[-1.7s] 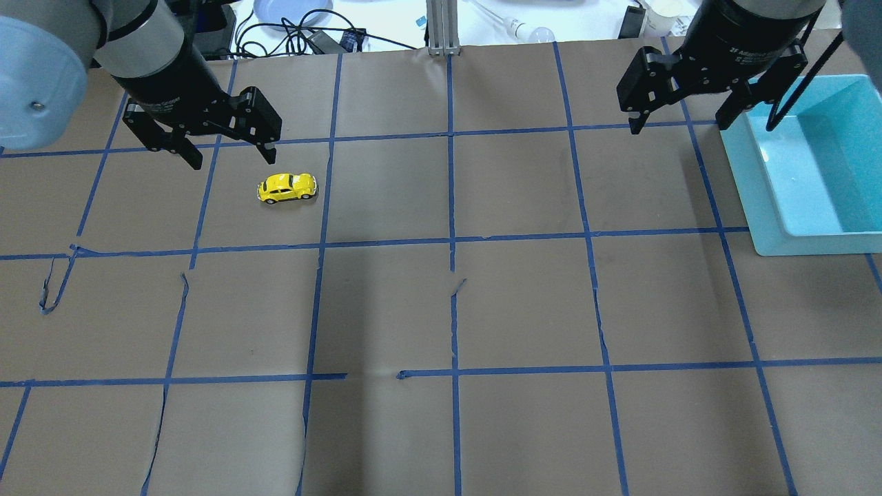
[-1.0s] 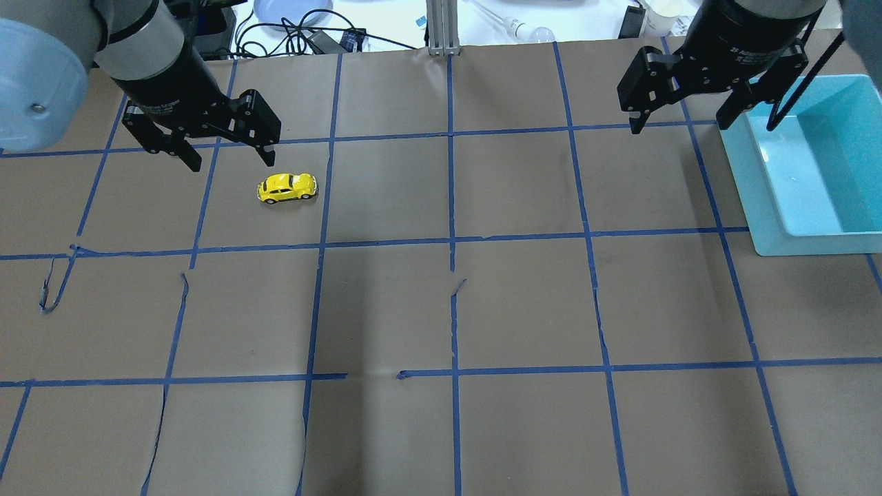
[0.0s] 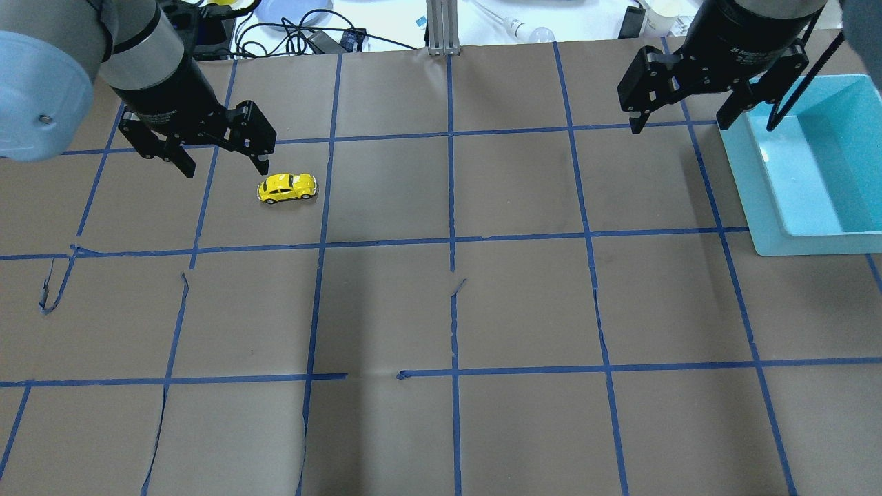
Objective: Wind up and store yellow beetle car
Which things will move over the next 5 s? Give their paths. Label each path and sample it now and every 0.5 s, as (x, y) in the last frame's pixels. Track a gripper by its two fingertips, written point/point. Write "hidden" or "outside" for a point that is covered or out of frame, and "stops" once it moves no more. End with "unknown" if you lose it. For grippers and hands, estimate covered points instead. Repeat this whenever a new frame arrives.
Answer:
robot's left gripper: (197, 173)/(264, 169) (194, 172)/(261, 168) (192, 171)/(258, 167) (191, 169)/(258, 165) (191, 167)/(258, 164) (191, 169)/(258, 166) (191, 170)/(258, 166) (191, 171)/(258, 167) (171, 167)/(235, 155) (191, 170)/(241, 139) (220, 185)/(246, 140)

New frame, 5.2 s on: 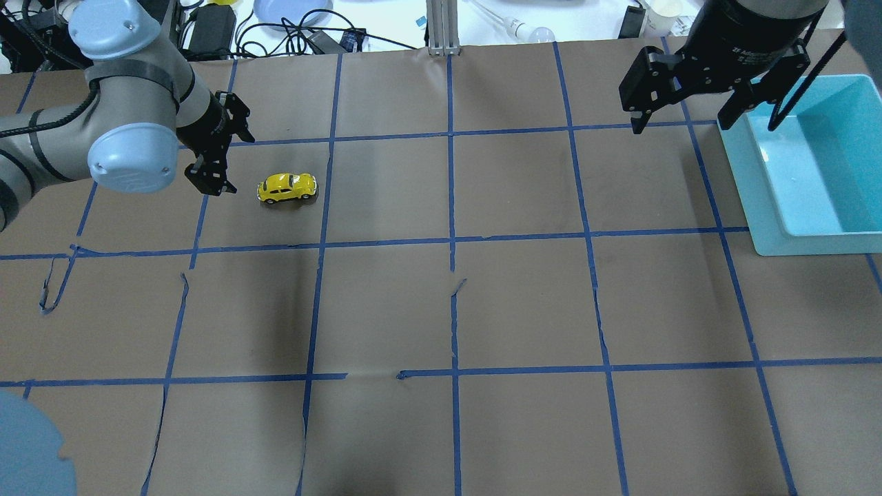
yellow beetle toy car: (287, 187) (287, 187) (287, 187) (287, 187) (287, 187) (287, 187) (297, 180) (336, 179) (360, 183) (352, 187) (336, 188)
robot's left gripper: (235, 191)/(250, 145) (260, 197)/(260, 155) (274, 204)/(270, 165) (280, 212)/(276, 174) (280, 208)/(279, 170) (283, 209)/(282, 173) (294, 194)/(293, 175) (330, 185)/(330, 165) (359, 194)/(361, 175) (350, 199)/(353, 180) (330, 198)/(334, 179)

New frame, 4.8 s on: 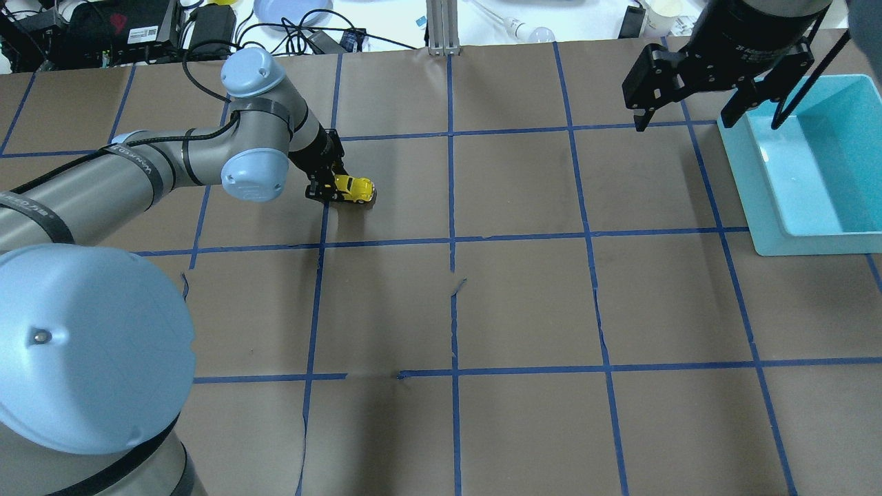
yellow beetle toy car: (347, 189) (323, 187) (300, 185) (277, 183) (263, 185) (249, 187) (321, 190) (462, 197) (579, 201) (680, 204) (706, 205)
robot's left gripper: (341, 199)/(344, 180) (316, 196)/(320, 177) (294, 194)/(297, 176) (273, 195)/(275, 177) (252, 197)/(256, 178) (242, 199)/(246, 180) (239, 193)/(247, 159) (213, 163)/(238, 126) (171, 113)/(227, 87) (191, 121)/(256, 106) (203, 128)/(270, 118)
robot's right gripper: (641, 124)/(722, 121) (641, 124)/(722, 121) (641, 124)/(722, 121) (641, 124)/(722, 121) (641, 124)/(722, 121) (641, 124)/(722, 121) (641, 124)/(722, 121) (641, 124)/(722, 121) (640, 127)/(720, 123) (639, 129)/(718, 125) (630, 137)/(704, 129)

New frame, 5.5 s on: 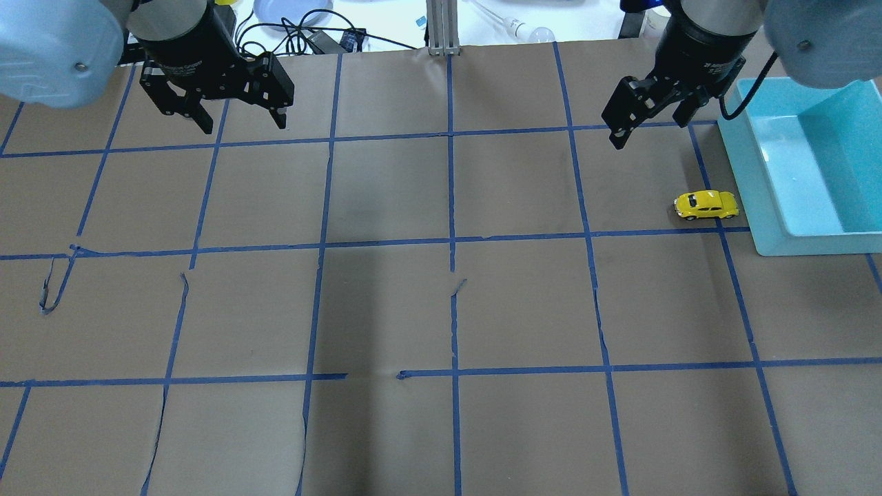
yellow beetle toy car: (706, 205) (706, 205) (706, 205) (706, 205) (706, 205) (706, 205) (707, 204) (712, 196) (734, 159) (794, 133) (815, 145)
robot's left gripper: (211, 133)/(278, 129) (196, 148)/(262, 152) (194, 150)/(260, 154) (192, 150)/(258, 155) (193, 154)/(258, 159) (189, 158)/(255, 162) (185, 159)/(251, 163) stops
robot's right gripper: (631, 141)/(682, 117) (707, 158)/(728, 121) (711, 185)/(713, 141) (709, 205)/(703, 161) (709, 211)/(702, 169) (709, 220)/(697, 179) (707, 214)/(701, 193) (711, 208)/(709, 186) (732, 159)/(731, 137) (802, 139)/(796, 117) (831, 162)/(824, 141)

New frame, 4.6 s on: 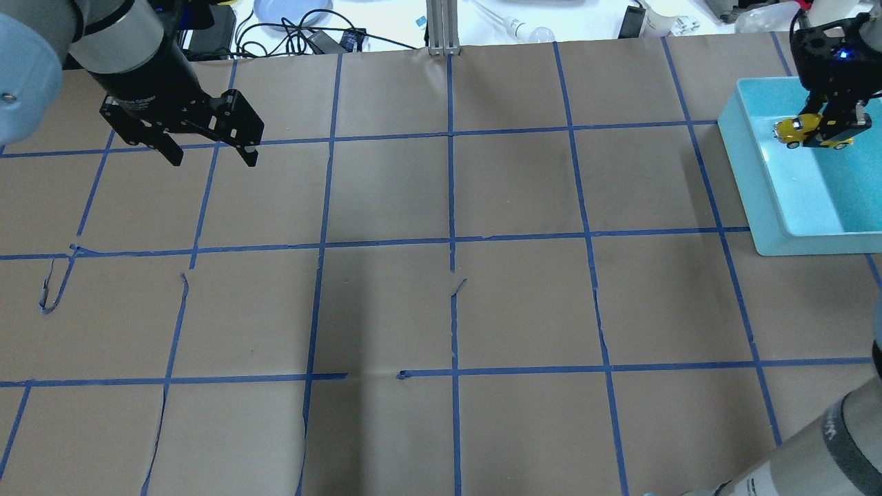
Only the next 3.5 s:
yellow beetle toy car: (812, 132) (816, 150) (818, 164) (810, 172) (803, 179) stops
robot's right gripper: (816, 142)/(809, 121) (828, 167)/(820, 147) (809, 181)/(802, 161) (812, 183)/(803, 157) (838, 173)/(834, 133) (781, 145)/(799, 104) (695, 116)/(743, 90) (610, 113)/(673, 100)

